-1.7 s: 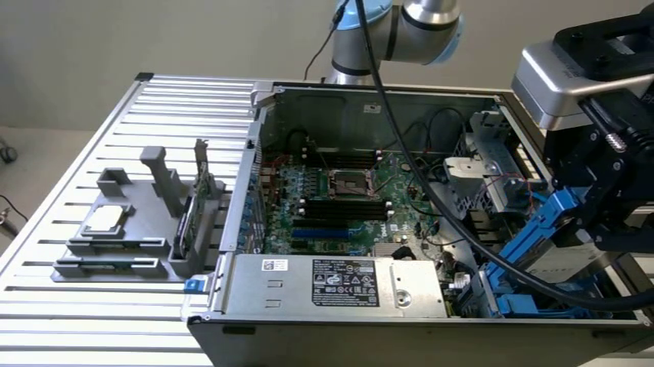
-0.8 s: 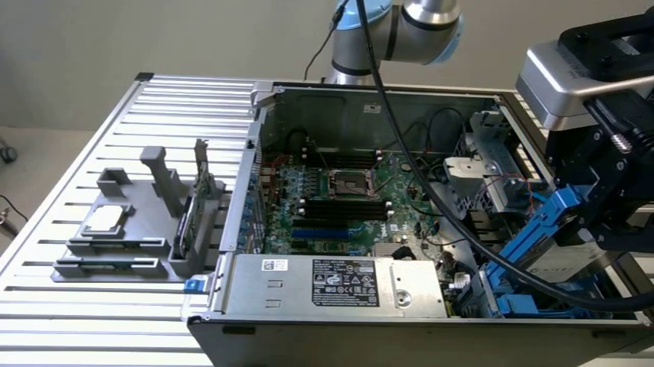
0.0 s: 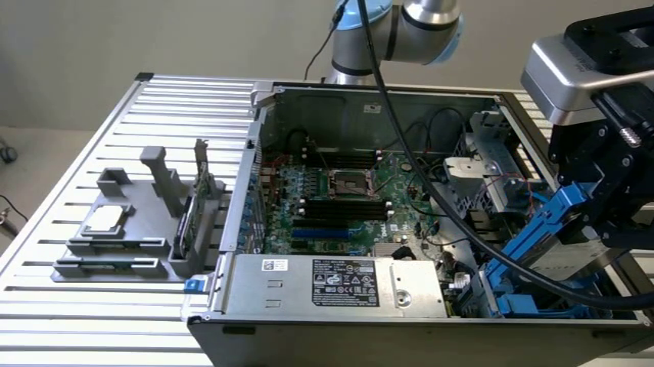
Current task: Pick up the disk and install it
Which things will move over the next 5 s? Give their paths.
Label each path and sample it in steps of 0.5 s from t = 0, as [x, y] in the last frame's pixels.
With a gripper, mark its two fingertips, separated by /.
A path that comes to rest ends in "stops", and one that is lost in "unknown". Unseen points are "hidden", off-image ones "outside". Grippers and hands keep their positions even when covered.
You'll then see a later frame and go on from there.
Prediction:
hard disk in blue caddy: [550, 256] [550, 255] [550, 255] [551, 256] [550, 258] [550, 260] [550, 261] [546, 266] [539, 276] [533, 285] [531, 286]

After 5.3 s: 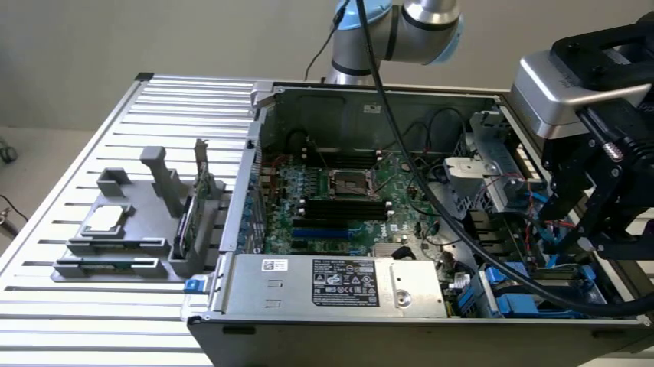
gripper: [549, 225]/[567, 256] [550, 236]/[559, 253] [558, 249]/[558, 249] [566, 254]/[567, 255] [574, 259]/[575, 260] [571, 264]/[571, 264] [566, 268]/[566, 269] [560, 271]/[561, 272] [554, 273]/[555, 273] [549, 272]/[550, 273] [546, 273]/[546, 274]

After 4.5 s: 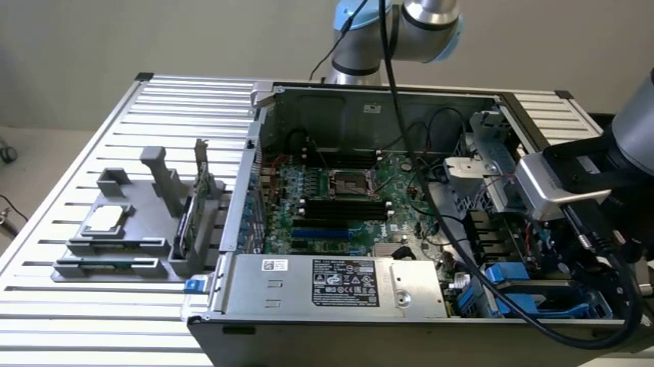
gripper: [549, 272]/[550, 273] [546, 273]/[546, 274] [542, 275]/[542, 276] [538, 278]/[538, 279] [538, 278]/[538, 278] [547, 269]/[547, 270] stops

